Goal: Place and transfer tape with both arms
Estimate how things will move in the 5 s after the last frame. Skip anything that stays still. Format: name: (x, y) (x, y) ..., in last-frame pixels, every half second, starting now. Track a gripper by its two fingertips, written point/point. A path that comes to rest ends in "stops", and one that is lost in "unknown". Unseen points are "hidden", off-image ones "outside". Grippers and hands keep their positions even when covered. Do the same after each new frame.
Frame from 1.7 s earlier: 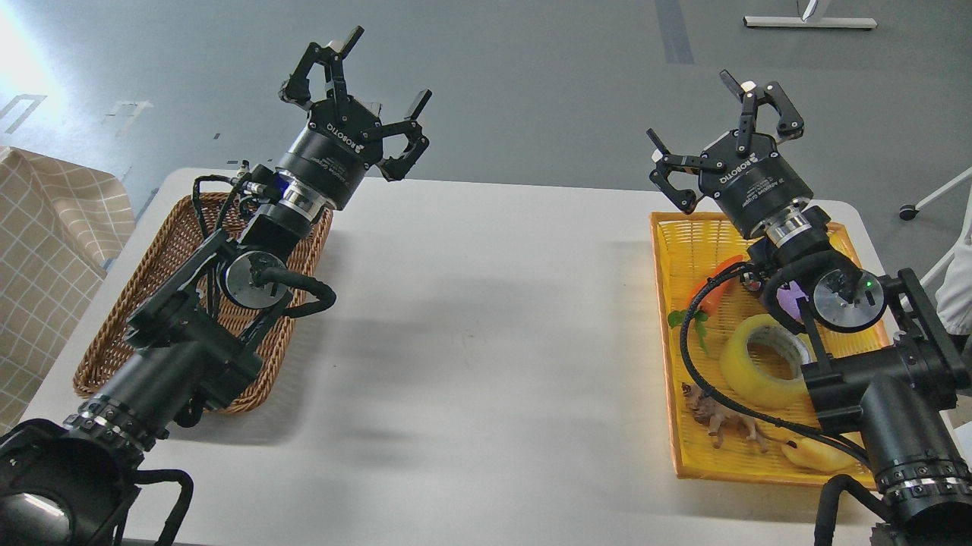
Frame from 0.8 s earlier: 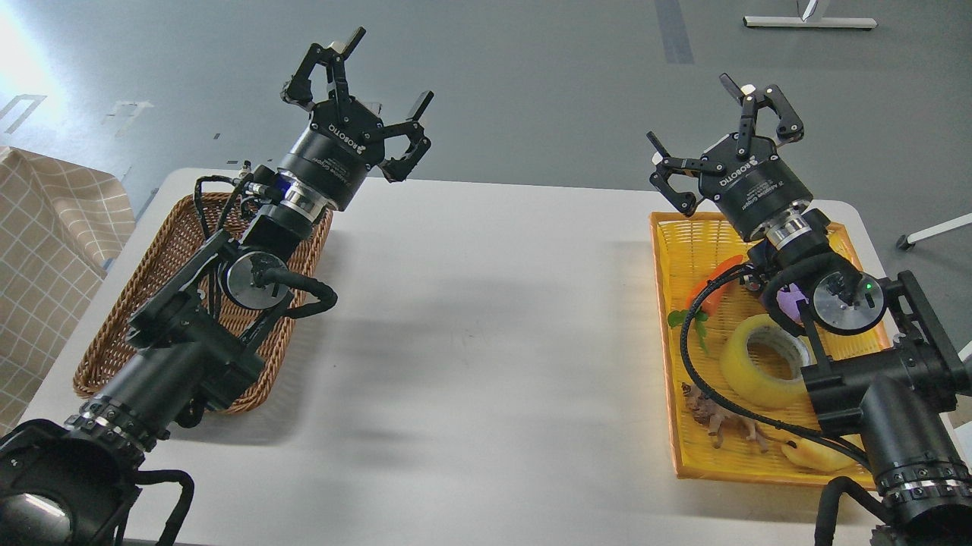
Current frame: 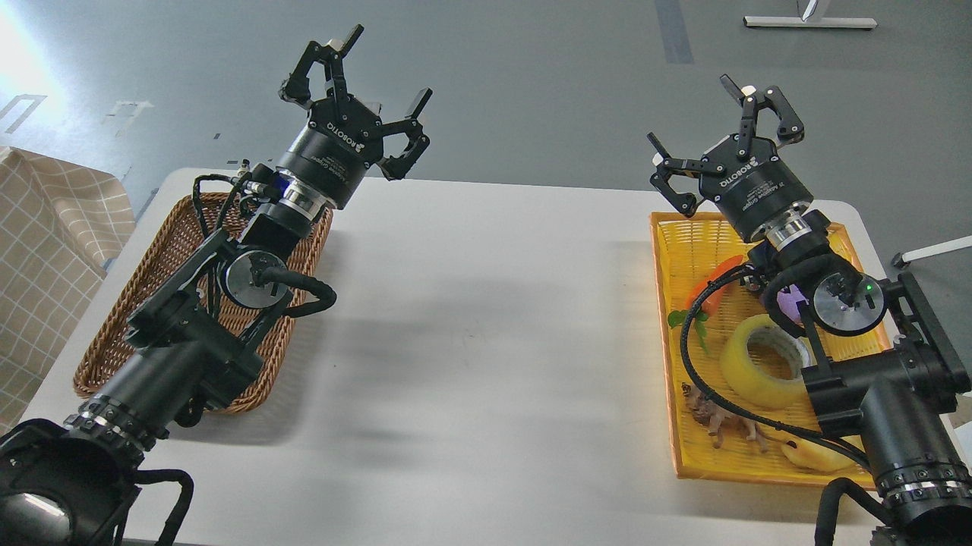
robot's left gripper: (358, 31)/(421, 87) (358, 31)/(421, 87) (357, 30)/(422, 87) (353, 25)/(418, 81) (351, 23)/(417, 80) (349, 20)/(416, 77) (349, 21)/(415, 78) (340, 15)/(408, 71) stops
robot's right gripper: (725, 78)/(657, 129) (730, 77)/(661, 128) (731, 70)/(661, 122) (699, 86)/(662, 157) (703, 112)/(713, 173) (768, 177)/(804, 219) (816, 240)/(875, 261) (800, 275)/(861, 277) (804, 315)/(867, 308) (790, 331)/(849, 325) (780, 348)/(826, 343)

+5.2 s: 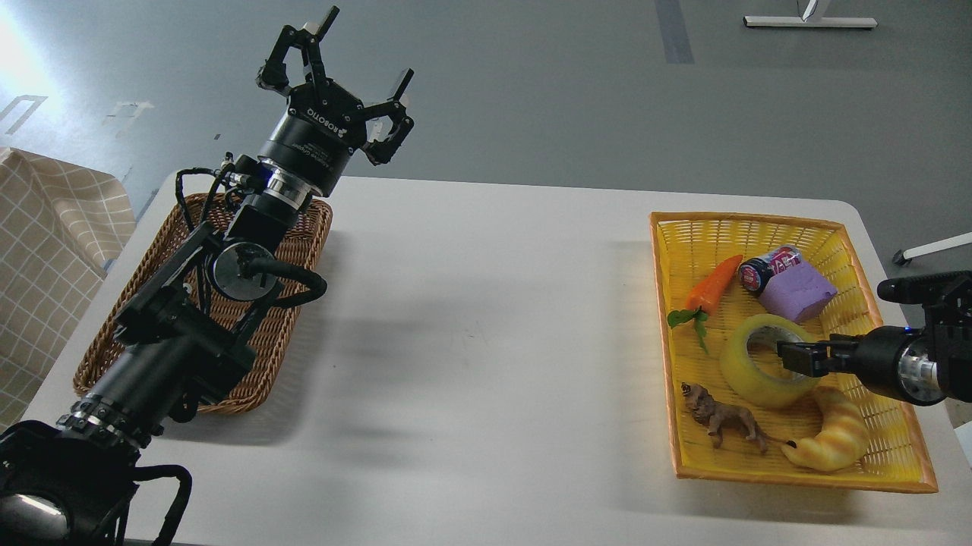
yellow tape roll: (771, 361) (771, 361) (771, 361) (725, 292) (678, 223) (592, 199) (507, 248) (493, 293) (499, 302) (506, 310) (517, 315)
robot's right gripper: (776, 350)/(821, 345) (772, 350)/(809, 347) (791, 355)/(800, 354) (785, 289)/(785, 289) (757, 187)/(757, 187) (590, 183)/(590, 183) (520, 247)/(520, 247) (507, 278)/(507, 278) (520, 287)/(520, 287) (527, 296)/(531, 294) (519, 307)/(556, 287)

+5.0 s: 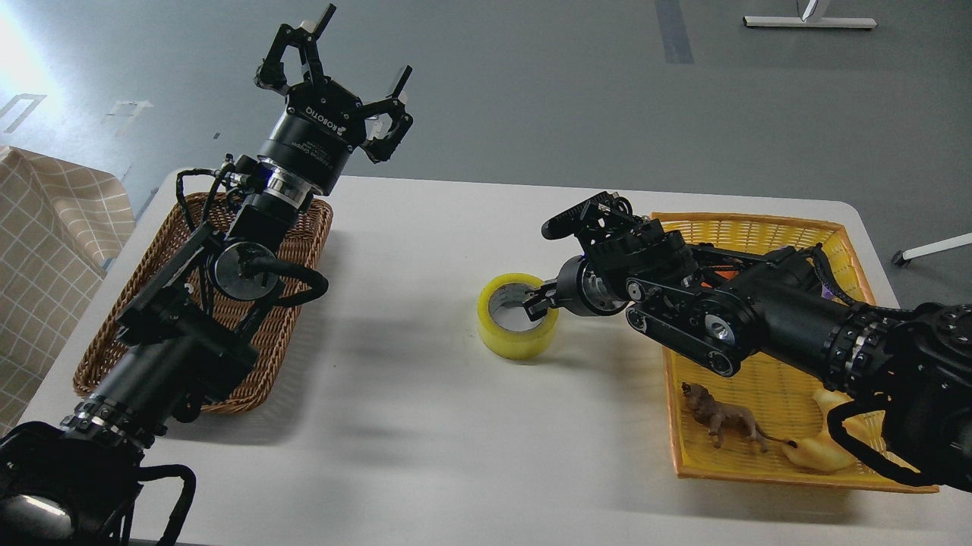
robot's left gripper: (330, 11)/(400, 65) (326, 11)/(397, 65) (325, 10)/(395, 65) (337, 14)/(403, 71) (315, 7)/(382, 66) outside/(379, 55) (349, 0)/(397, 69) outside/(432, 64) (481, 130)/(442, 142) (490, 191)/(444, 177) (478, 188)/(430, 175)
robot's right gripper: (519, 307)/(557, 286) (484, 279)/(533, 255) (539, 156)/(594, 153) outside/(695, 47) outside outside outside/(762, 28) outside/(762, 38) (867, 16)/(764, 63) (865, 27)/(763, 73) (859, 59)/(762, 101)

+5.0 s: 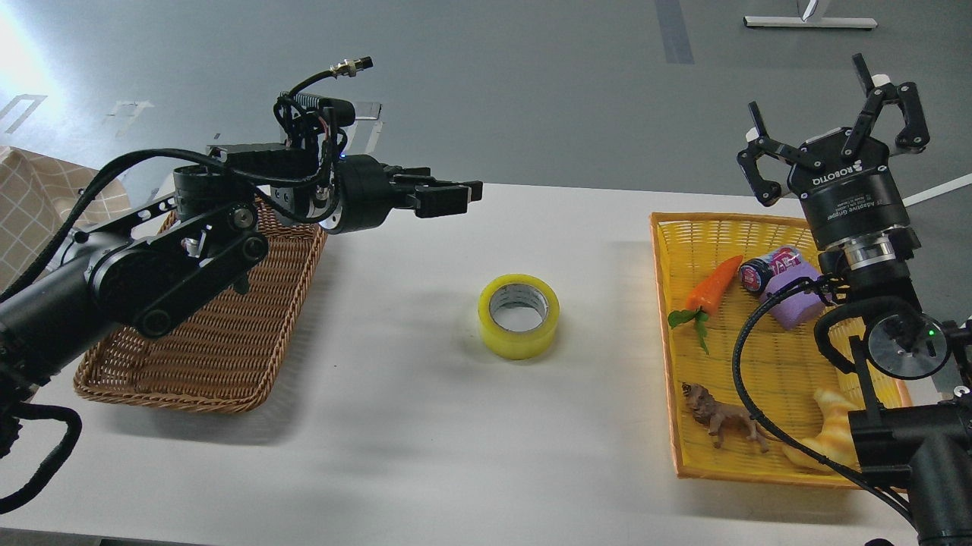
yellow tape roll: (518, 315) (518, 315) (518, 315) (518, 315) (518, 315) (518, 315) (518, 315) (517, 315) (522, 303) (493, 238) (399, 222)
robot's left gripper: (478, 188)/(430, 175) (489, 233)/(442, 207) (507, 254)/(461, 223) (518, 281)/(472, 250) (519, 284)/(472, 256) (515, 303)/(469, 274) (513, 305)/(472, 281) (496, 300)/(481, 292) (504, 287)/(504, 287) (470, 208)/(470, 208) (351, 161)/(351, 161)
robot's right gripper: (859, 59)/(762, 102) (858, 70)/(763, 111) (857, 76)/(762, 116) (854, 105)/(763, 142) (851, 118)/(762, 154) (851, 120)/(762, 155) (849, 127)/(762, 162) stops

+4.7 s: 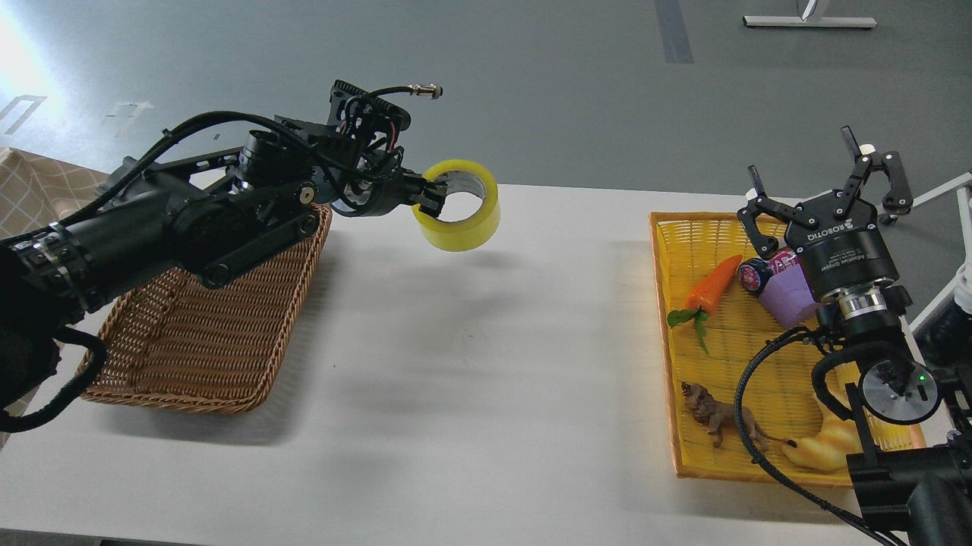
yellow tape roll: (456, 205) (358, 234) (261, 263) (216, 299) (219, 302) stops
robot's left gripper: (430, 184)/(430, 184) (296, 167)/(296, 167) (222, 225)/(222, 225) (194, 284)/(194, 284) (217, 289)/(179, 279) (221, 270)/(172, 263) (274, 83)/(232, 111) outside outside outside/(376, 17) outside/(354, 49)
robot's right gripper: (847, 129)/(760, 163) (845, 127)/(758, 162) (841, 130)/(755, 164) (838, 134)/(752, 168) (837, 138)/(752, 172) (837, 139)/(752, 173) (837, 137)/(752, 171) (845, 119)/(758, 154) (867, 67)/(772, 109) (866, 34)/(772, 82) (815, 27)/(732, 79)

